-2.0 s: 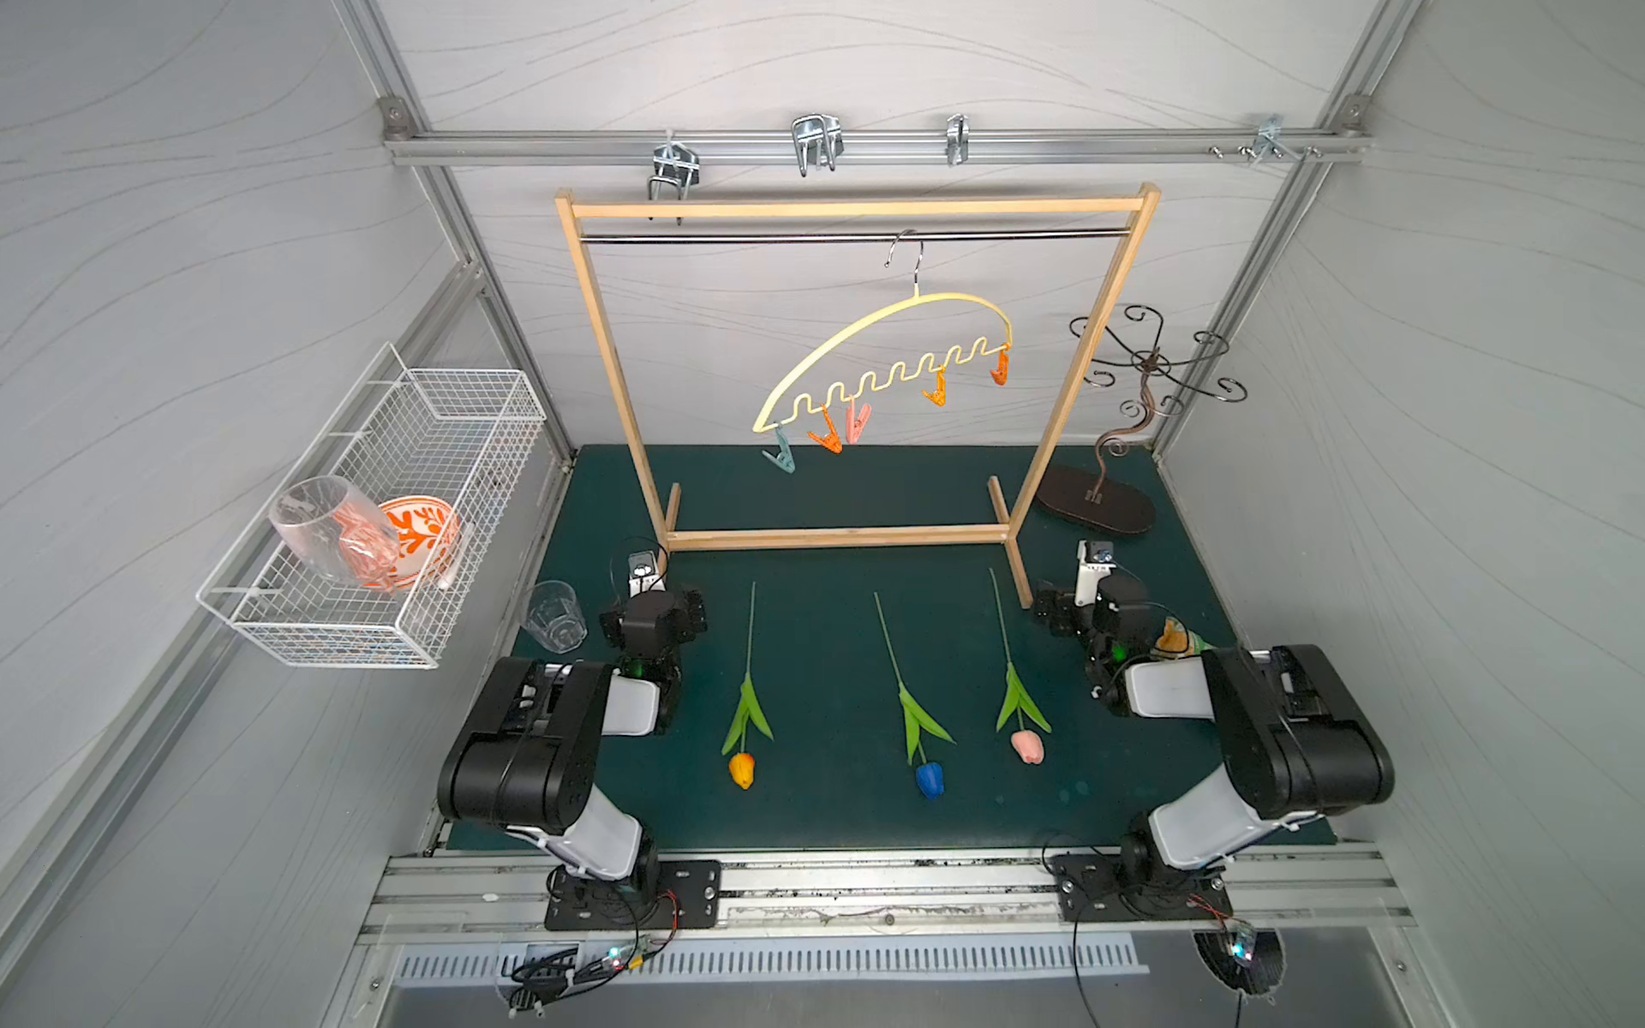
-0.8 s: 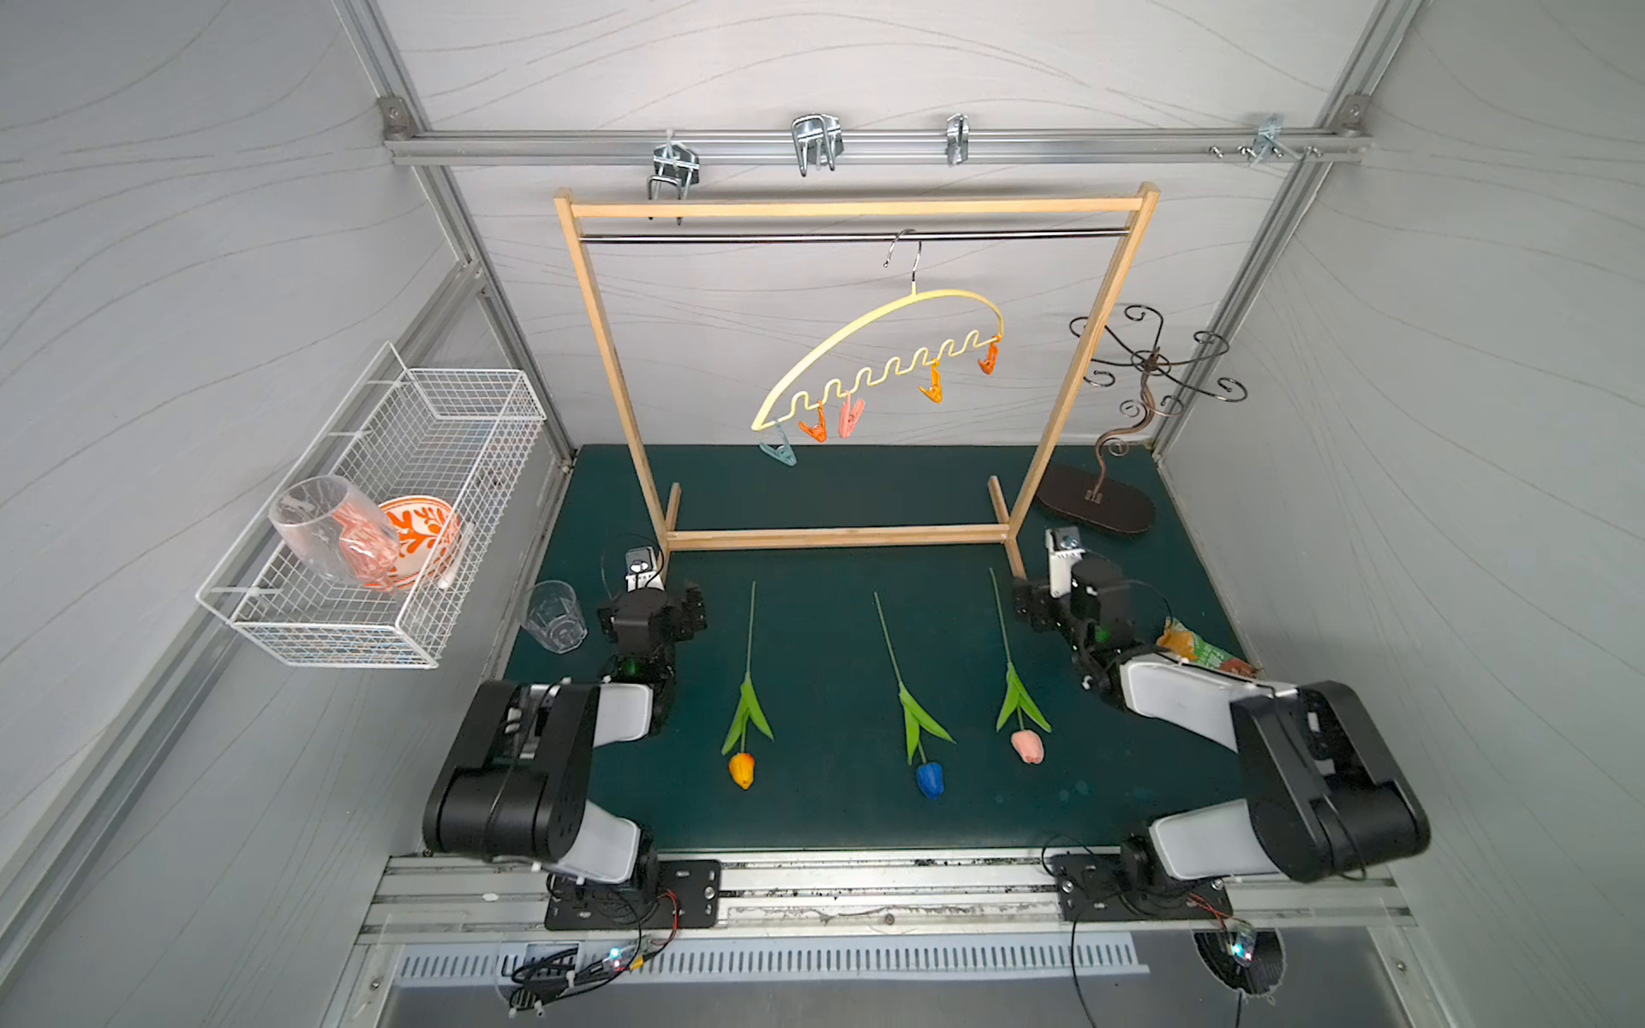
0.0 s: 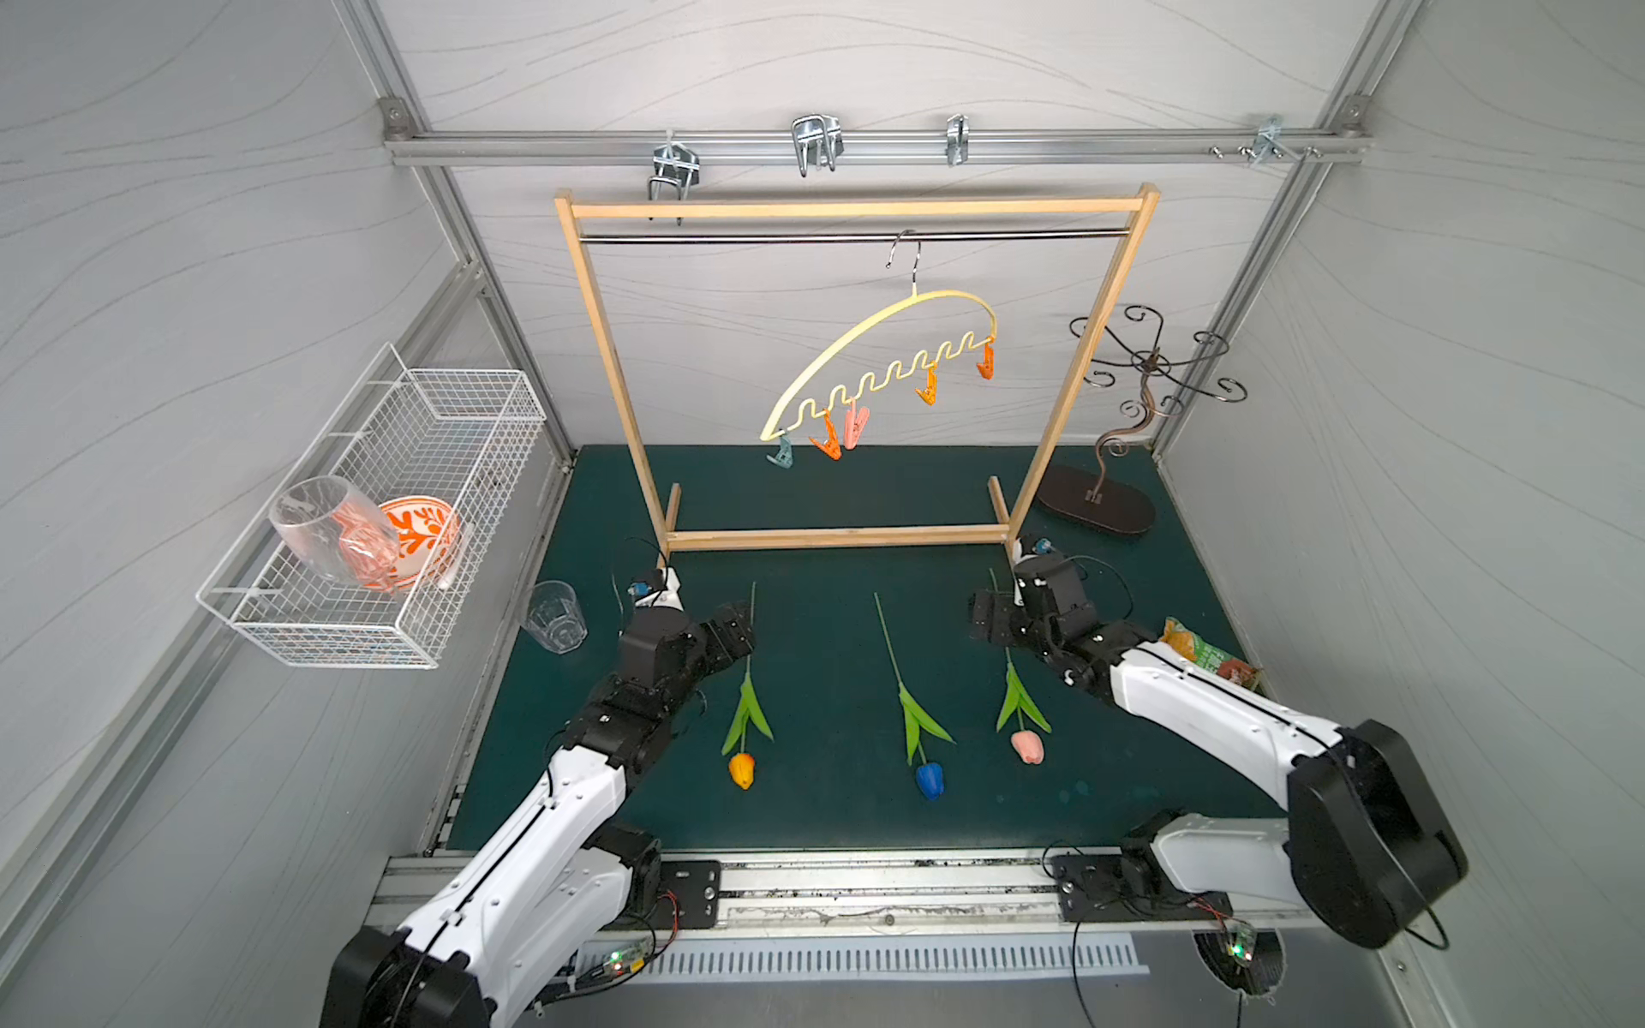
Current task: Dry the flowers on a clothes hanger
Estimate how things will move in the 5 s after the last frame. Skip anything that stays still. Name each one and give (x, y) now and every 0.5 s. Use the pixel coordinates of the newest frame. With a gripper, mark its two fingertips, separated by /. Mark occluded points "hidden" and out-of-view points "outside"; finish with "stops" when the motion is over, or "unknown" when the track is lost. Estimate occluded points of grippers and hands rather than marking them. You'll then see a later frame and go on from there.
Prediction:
blue tulip: (912, 714) (912, 714) (912, 714) (913, 714) (920, 713) (957, 693) (969, 686) stops
yellow clothes hanger with pegs: (882, 360) (876, 357) (877, 362) (878, 363) (874, 365) (880, 369) (897, 375) (909, 375) (898, 354) (915, 360) (919, 355)
teal clothes peg: (781, 455) (782, 458) (791, 466) (802, 468) (806, 474) (824, 484) (880, 495) (947, 493) (1006, 456) (1013, 470) (1019, 456)
orange clothes peg: (830, 442) (825, 435) (833, 444) (837, 442) (834, 443) (850, 451) (883, 454) (921, 450) (955, 432) (963, 431) (970, 427)
left gripper: (740, 612)/(753, 637) (710, 647)/(727, 672) (726, 636)/(742, 662) (733, 629)/(751, 655) (735, 623)/(753, 648) (733, 592)/(749, 618) (817, 531)/(828, 555) (916, 472)/(919, 495) (977, 456)/(972, 480) (1010, 447)/(1005, 473) (1019, 441)/(1013, 465)
right gripper: (969, 622)/(979, 596) (960, 640)/(969, 613) (901, 665)/(915, 643) (893, 692)/(912, 682) (900, 693)/(913, 686) (942, 685)/(955, 678) (956, 680)/(969, 672) stops

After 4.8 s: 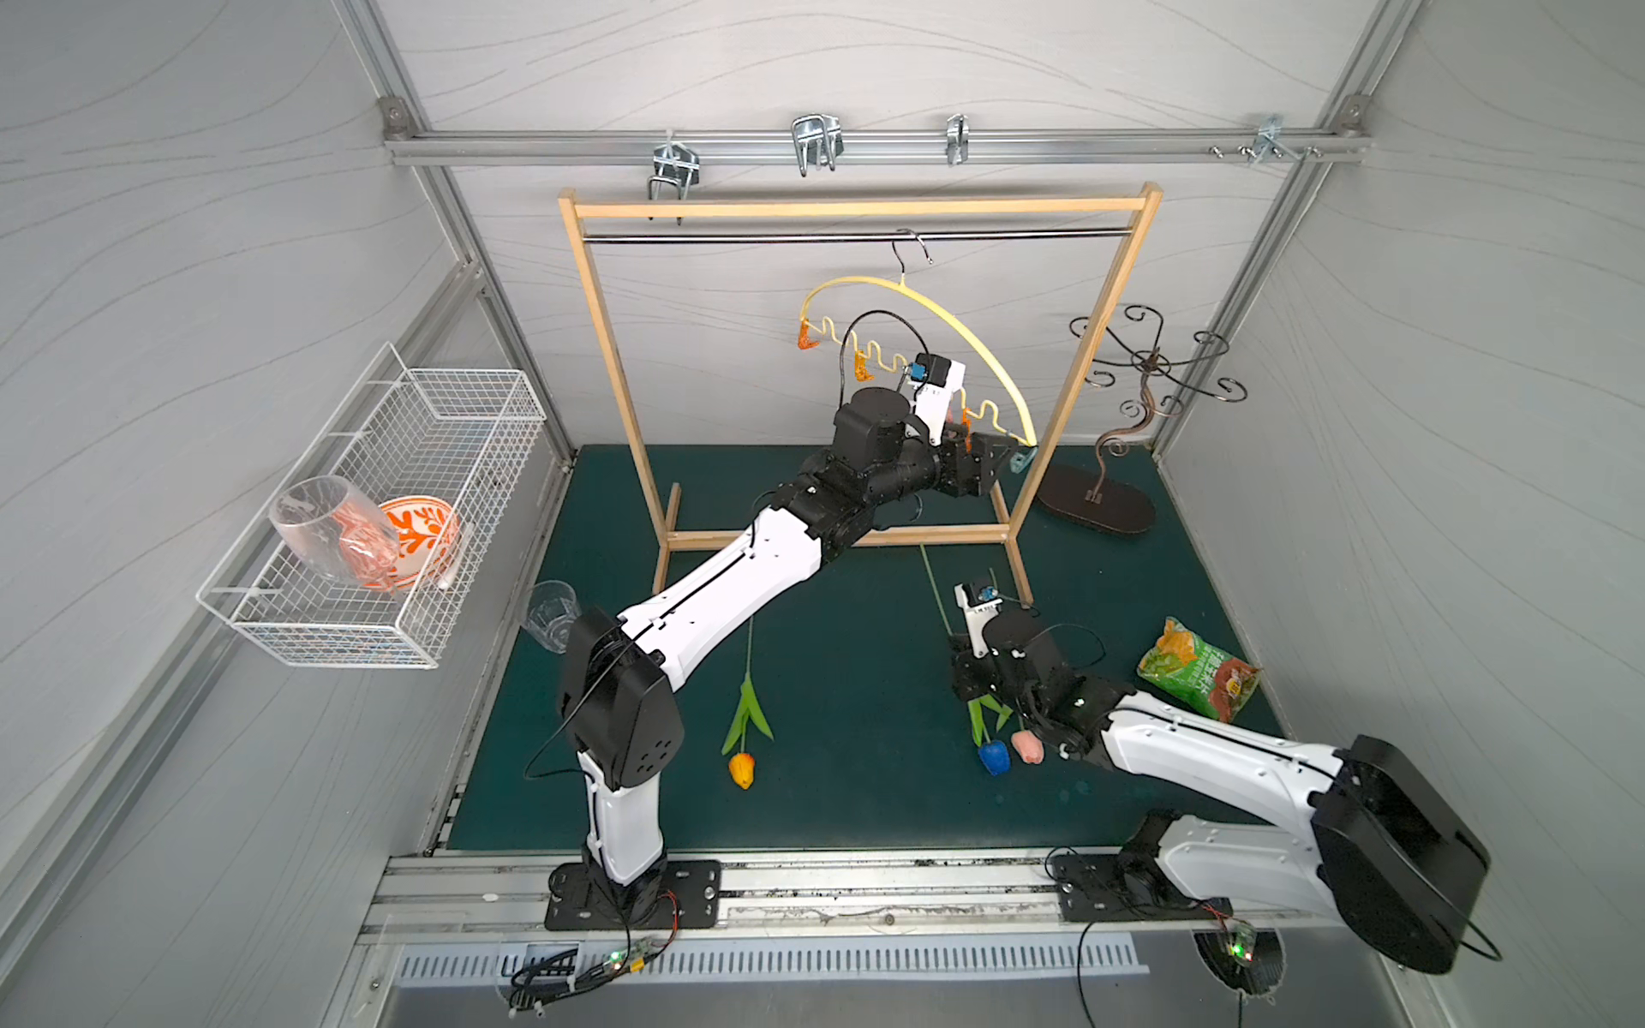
blue tulip: (972, 684) (972, 682) (972, 681) (972, 682) (972, 684) (973, 684) (977, 675) (982, 658) (976, 609) (973, 594) (970, 585)
yellow clothes hanger with pegs: (923, 355) (914, 356) (913, 359) (914, 360) (907, 360) (906, 360) (907, 359) (910, 357) (885, 362) stops
teal clothes peg: (1020, 463) (1017, 449) (1014, 454) (1004, 472) (995, 478) (1000, 466) (999, 462) (992, 465) stops
right gripper: (959, 676)/(972, 668) (957, 674)/(970, 666) (956, 673)/(969, 666) (956, 673)/(969, 666) (956, 673)/(969, 666) (958, 673)/(971, 666) (964, 661)/(975, 652) (974, 637)/(982, 627) (976, 574)/(984, 562) (975, 553)/(982, 542) (971, 539)/(978, 529)

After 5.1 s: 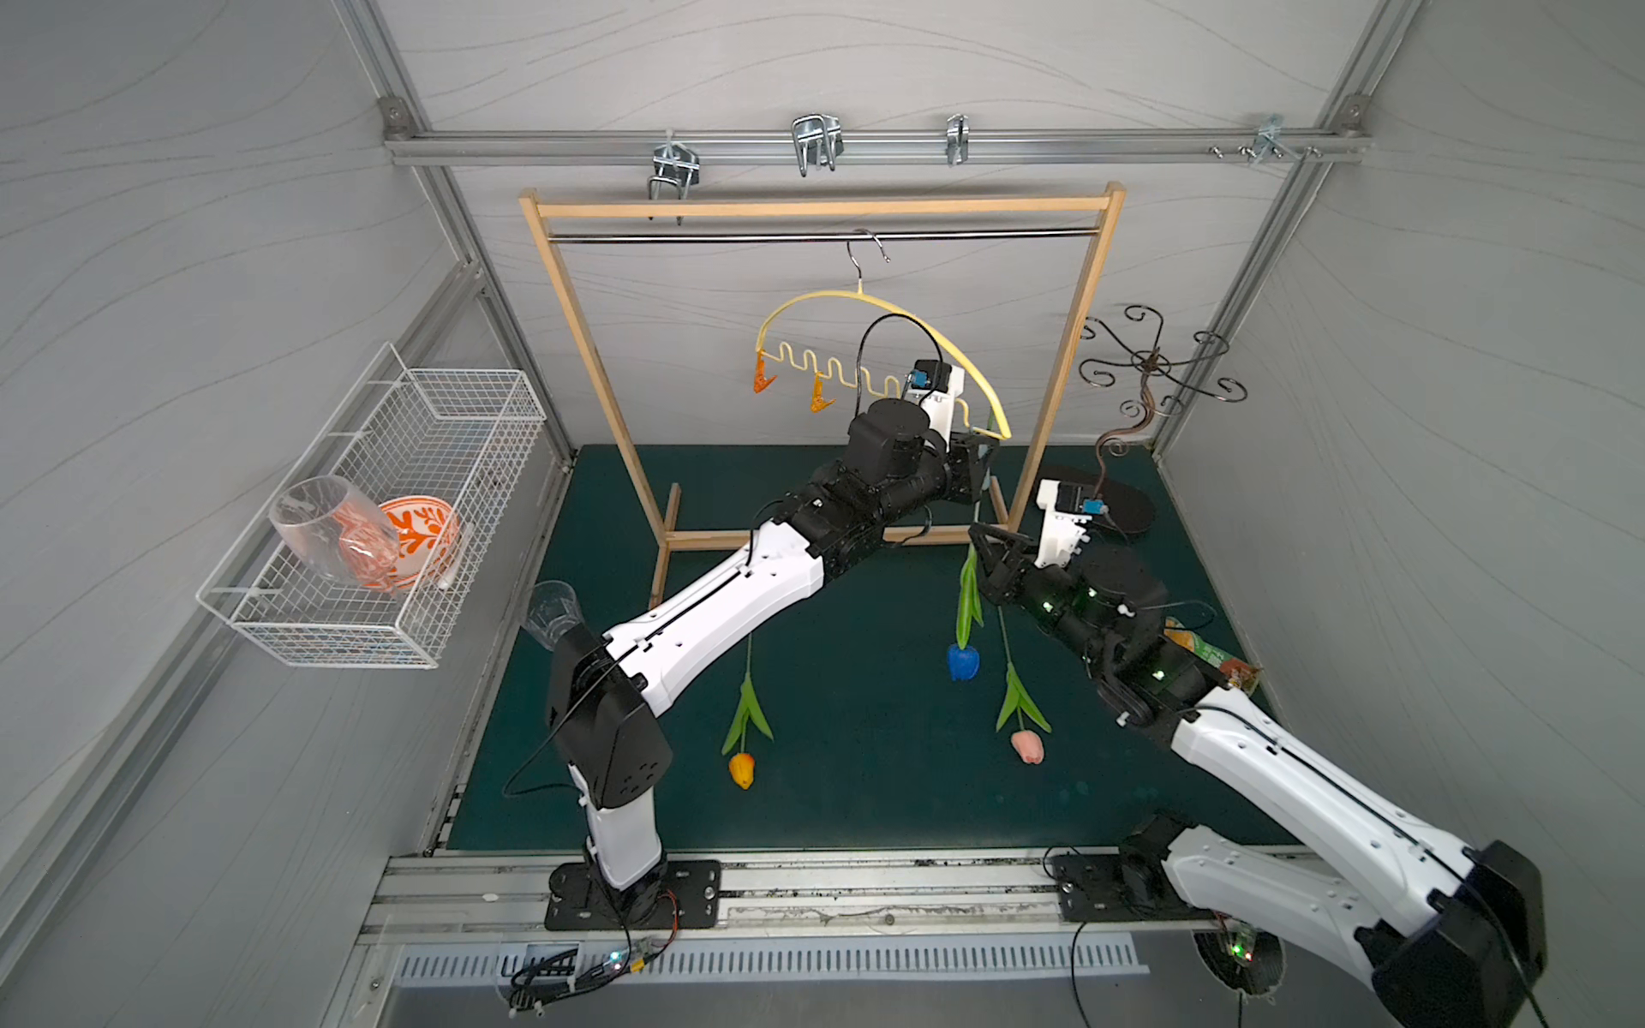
blue tulip: (969, 583) (967, 581) (967, 583) (969, 586) (969, 591) (954, 568) (912, 511) (912, 545) (895, 539) (873, 535) (833, 535)
pink tulip: (1015, 689) (1015, 689) (1015, 689) (1015, 689) (1015, 689) (1015, 689) (1015, 689) (1015, 689) (1005, 699) (979, 708) (887, 712)
teal clothes peg: (982, 457) (982, 457) (980, 459) (976, 463) (969, 468) (969, 470) (936, 465) (938, 481) (917, 488) (894, 493) (864, 488)
orange clothes peg: hidden hidden hidden hidden (933, 450) (928, 447) (902, 437) (905, 465) (893, 459) (884, 455) hidden
left gripper: (995, 442)/(987, 463) (995, 442)/(987, 463) (998, 447)/(990, 470) (1001, 457)/(994, 483) (979, 488)/(977, 517) (876, 599)/(876, 630) (833, 637)/(838, 666) (838, 632)/(843, 663) (832, 632)/(837, 663) (810, 634)/(817, 664) (725, 645)/(738, 671)
right gripper: (969, 537)/(977, 527) (967, 535)/(974, 525) (965, 536)/(974, 525) (964, 537)/(974, 527) (961, 542)/(977, 527) (966, 547)/(979, 527) (977, 573)/(990, 550) (1010, 645)/(1023, 627) (994, 662)/(1007, 651) (963, 677)/(976, 672) (871, 684)/(882, 676)

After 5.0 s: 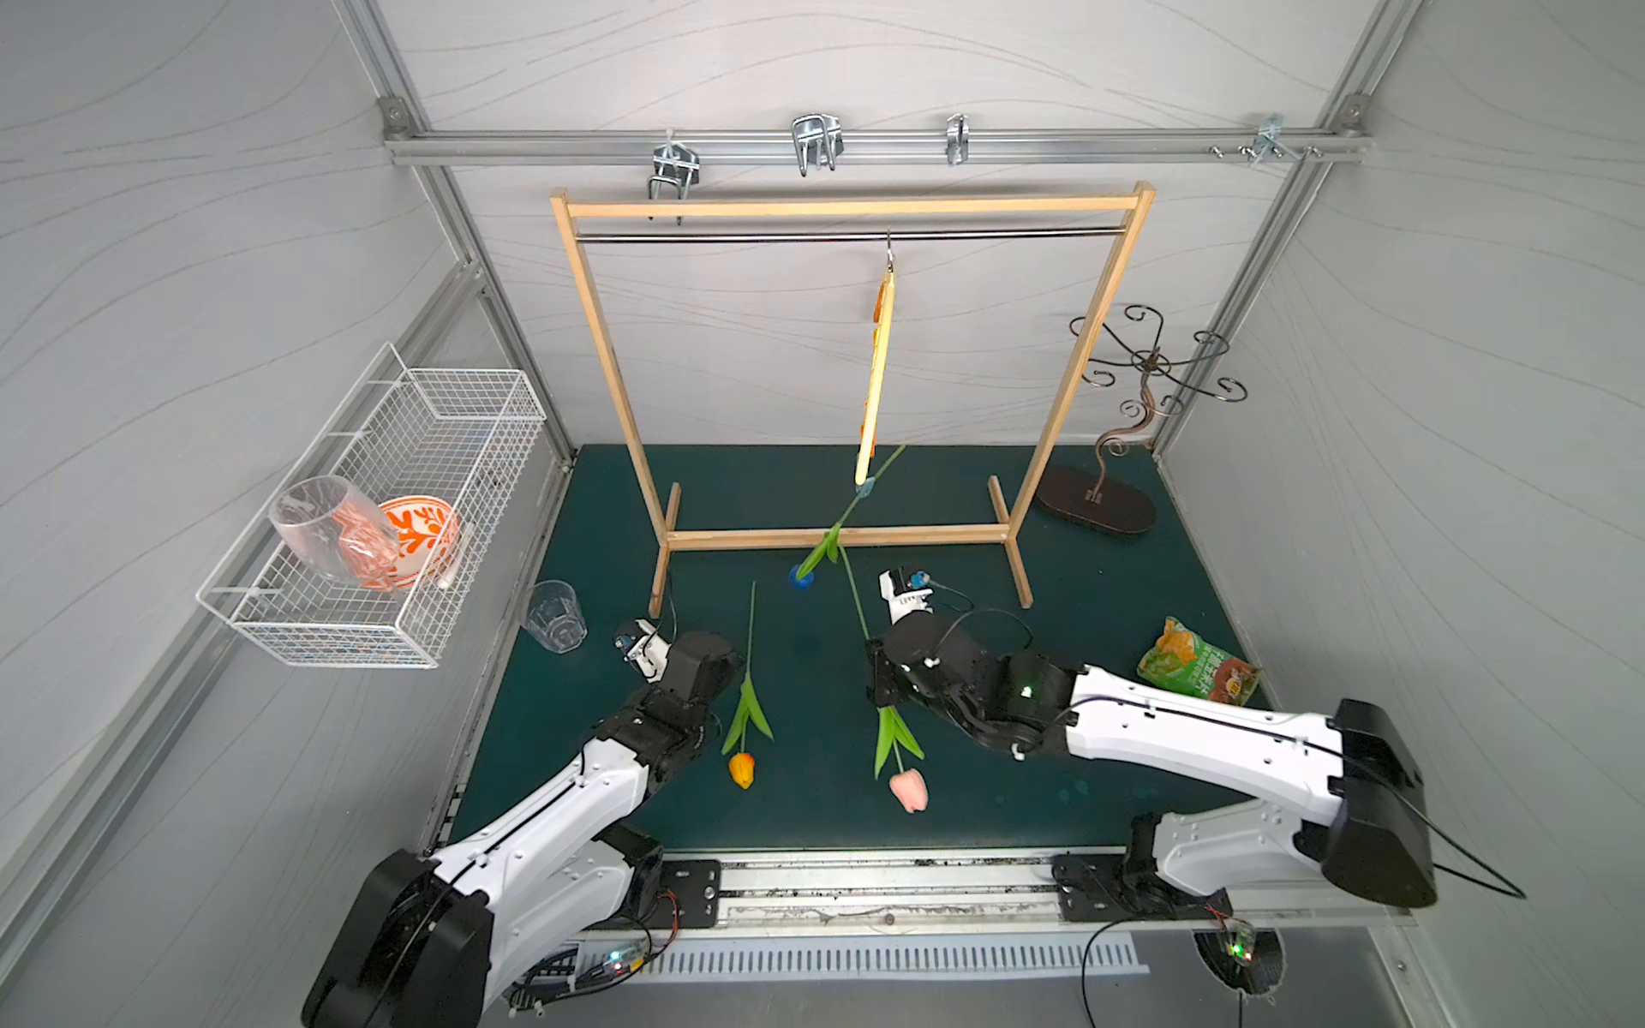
blue tulip: (833, 535) (848, 535) (849, 554) (897, 566) (939, 531) (957, 499) (943, 555) (943, 540) (960, 510) (961, 515) (974, 517)
pink tulip: (887, 712) (871, 756) (845, 657) (905, 641) (967, 621) (990, 596) (990, 589) (999, 589) (1004, 592) stops
teal clothes peg: (864, 488) (838, 486) (861, 484) (920, 482) (965, 457) (977, 443) (978, 465) (983, 458) (986, 444) stops
orange clothes peg: hidden (851, 447) (864, 452) (889, 452) (923, 439) (934, 424) stops
left gripper: (725, 645)/(738, 671) (725, 640)/(738, 666) (748, 617)/(757, 644) (794, 580)/(798, 608) (861, 525)/(858, 553) (914, 469)/(911, 498) (929, 451)/(925, 479) (945, 448)/(938, 475) (957, 450)/(948, 474) stops
right gripper: (871, 684)/(882, 676) (851, 730)/(861, 722) (833, 624)/(844, 614) (894, 610)/(904, 600) (954, 584)/(965, 574) (976, 542)/(987, 532) (975, 534)/(985, 524) (984, 533)/(994, 522) (989, 535)/(999, 525) stops

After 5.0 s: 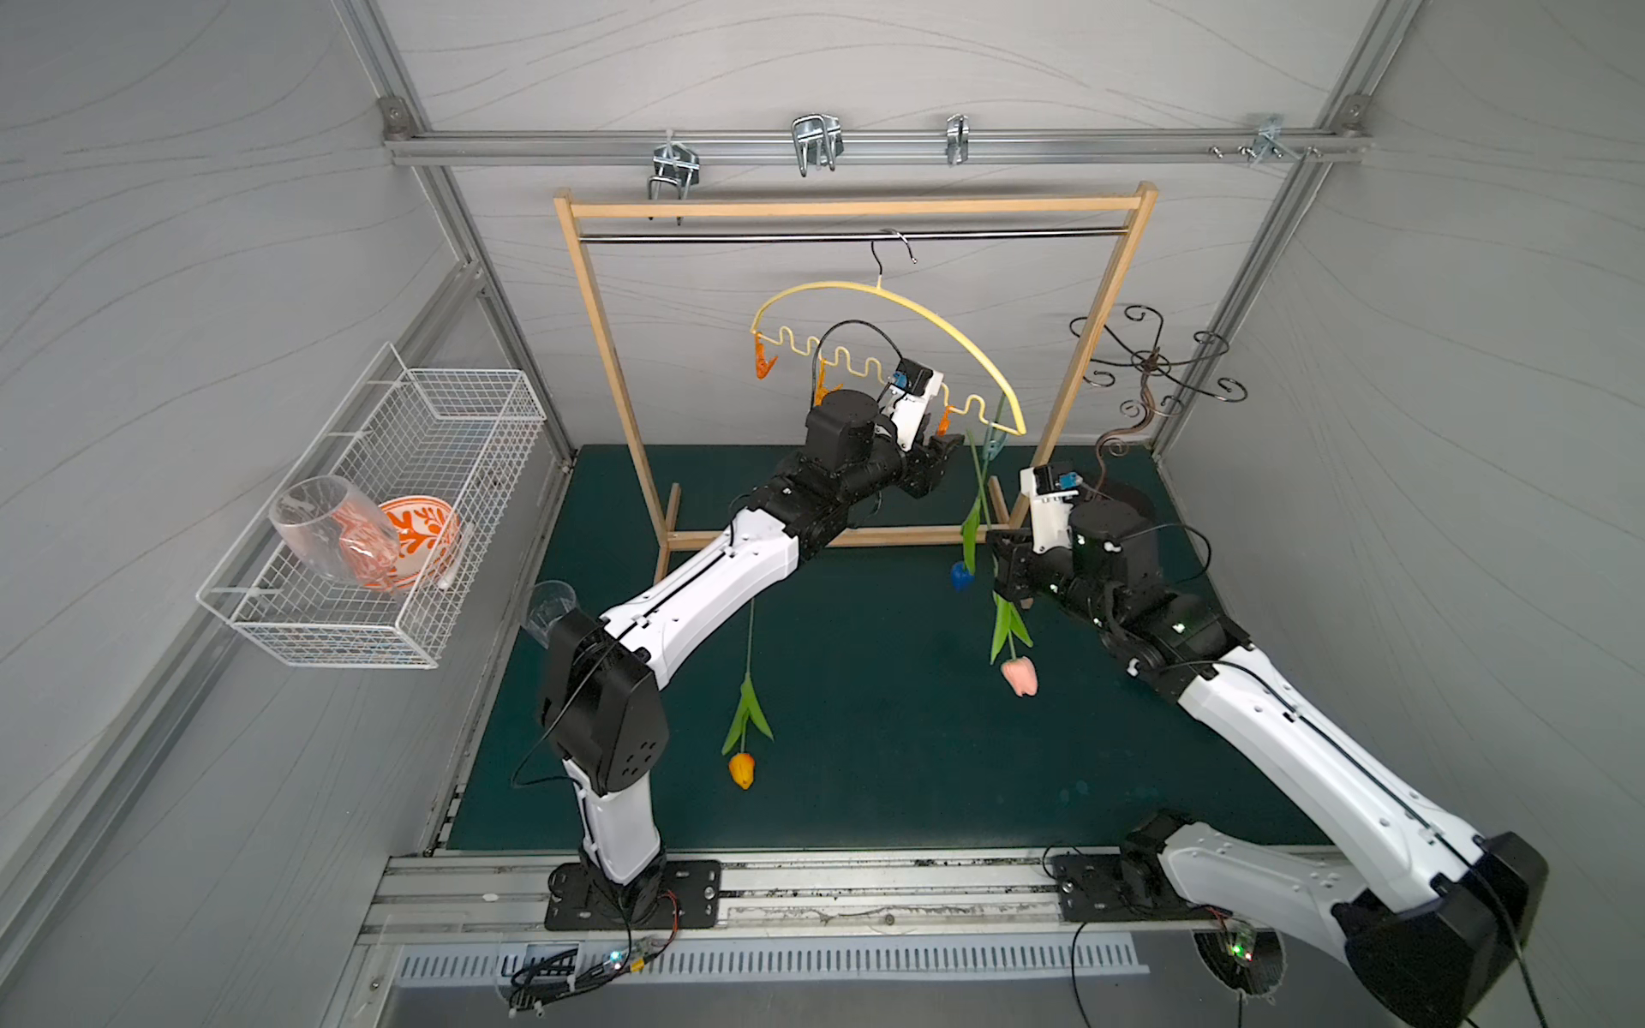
blue tulip: (974, 517) (967, 518) (963, 518) (962, 516) (960, 513) (959, 511) (961, 512) (958, 513) (951, 499) (935, 505) (935, 506)
pink tulip: (1005, 601) (1009, 605) (1010, 607) (1010, 607) (1010, 607) (1010, 607) (1009, 606) (995, 598) (967, 589) (933, 575) (926, 566)
yellow clothes hanger with pegs: (892, 357) (892, 357) (892, 357) (892, 357) (892, 356) (892, 355) (892, 354) (888, 352) (870, 352) (858, 354) (856, 355)
left gripper: (956, 439)/(946, 465) (960, 443)/(949, 469) (963, 442)/(953, 467) (967, 437)/(956, 461) (969, 433)/(959, 456) (965, 424)/(957, 447) (963, 418)/(953, 441) (958, 413)/(950, 434) (945, 409)/(939, 429) (934, 411)/(929, 431) (931, 411)/(928, 432)
right gripper: (990, 545)/(1000, 535) (993, 547)/(1003, 536) (995, 547)/(1005, 537) (995, 547)/(1005, 537) (995, 547)/(1005, 537) (995, 547)/(1005, 537) (994, 547)/(1004, 537) (986, 544)/(996, 534) (962, 535)/(972, 525) (927, 521)/(935, 511) (920, 512)/(928, 502)

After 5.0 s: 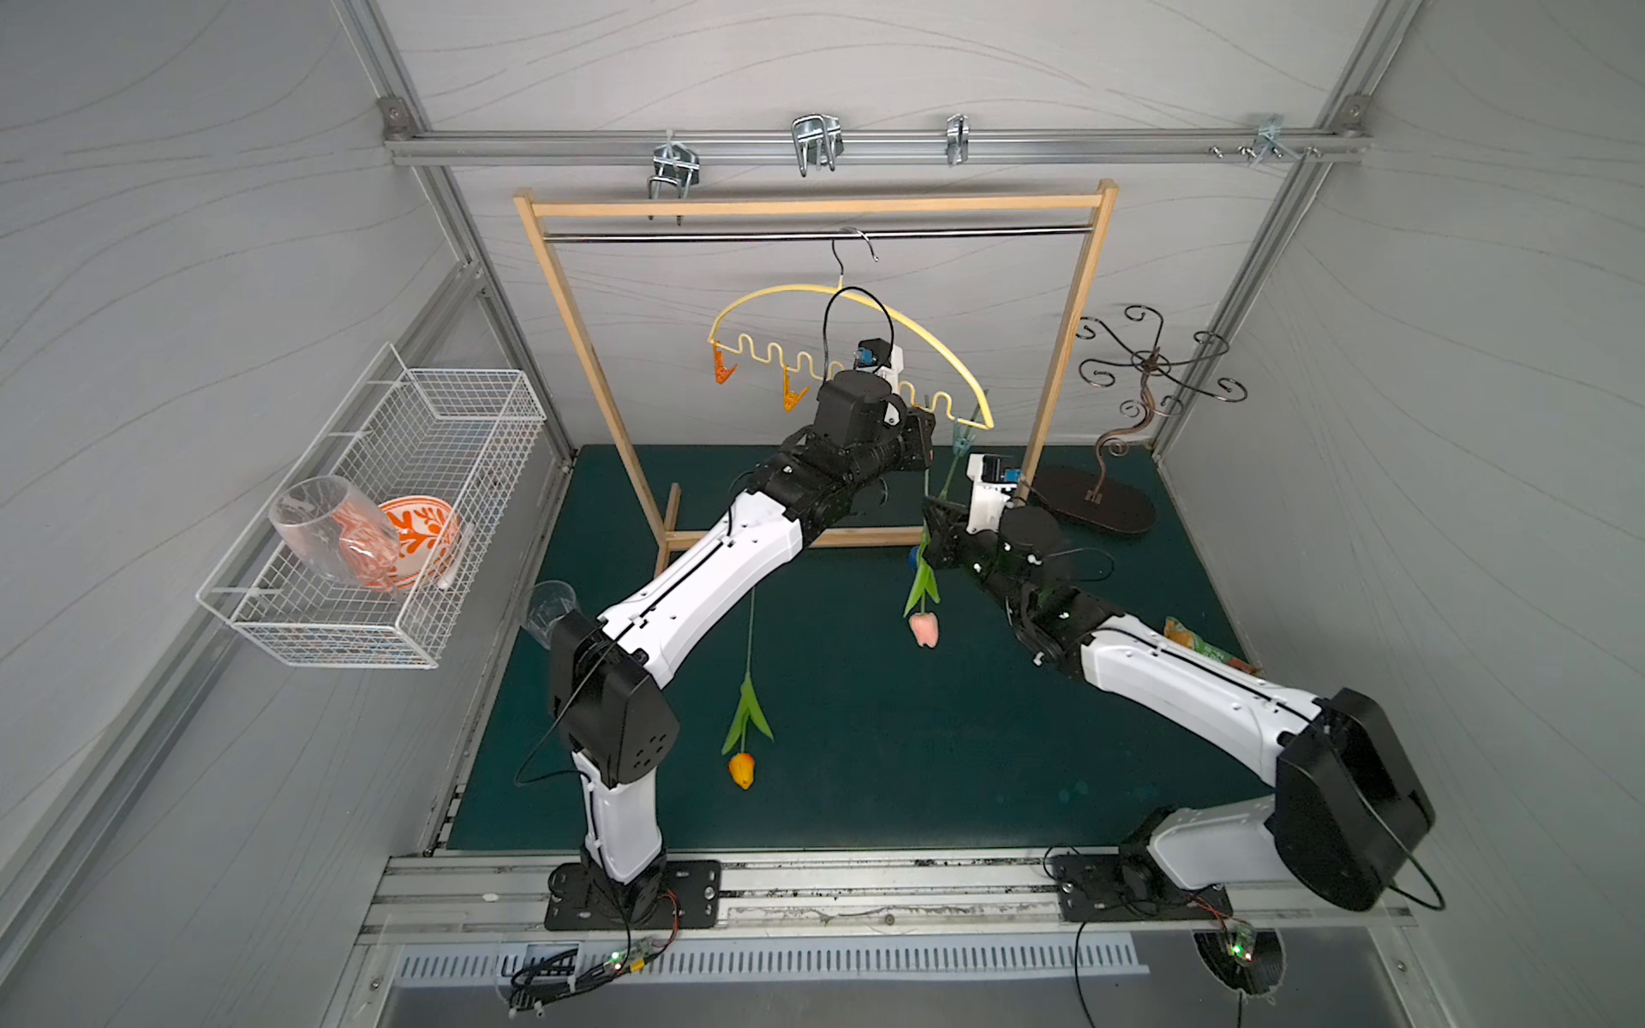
blue tulip: (936, 506) (936, 506) (936, 504) (927, 508) (927, 512) (922, 517) (920, 524) (919, 530) (918, 537) (902, 506) (900, 527)
pink tulip: (925, 565) (920, 560) (918, 560) (920, 562) (920, 563) (918, 563) (918, 563) (905, 534) (892, 504) (874, 504) (869, 504)
teal clothes peg: (961, 439) (961, 439) (956, 437) (952, 441) (949, 445) (944, 446) (941, 445) (938, 453) (936, 463) (923, 457) (923, 468)
orange clothes peg: (923, 427) (923, 427) (915, 424) (913, 426) (911, 428) (909, 430) (905, 430) (901, 433) stops
left gripper: (930, 411)/(928, 432) (930, 411)/(928, 432) (925, 409)/(923, 429) (923, 413)/(921, 433) (924, 416)/(921, 438) (926, 419)/(924, 444) (928, 423)/(927, 452) (912, 448)/(912, 476) (894, 473)/(894, 501) (853, 509)/(853, 537) (650, 648)/(663, 671)
right gripper: (920, 511)/(928, 501) (920, 506)/(928, 496) (915, 501)/(923, 491) (913, 503)/(921, 493) (911, 504)/(919, 493) (909, 504)/(917, 493) (907, 504)/(915, 493) (909, 506)/(919, 491) (910, 509)/(923, 488) (915, 509)/(928, 488) (740, 678)/(761, 673)

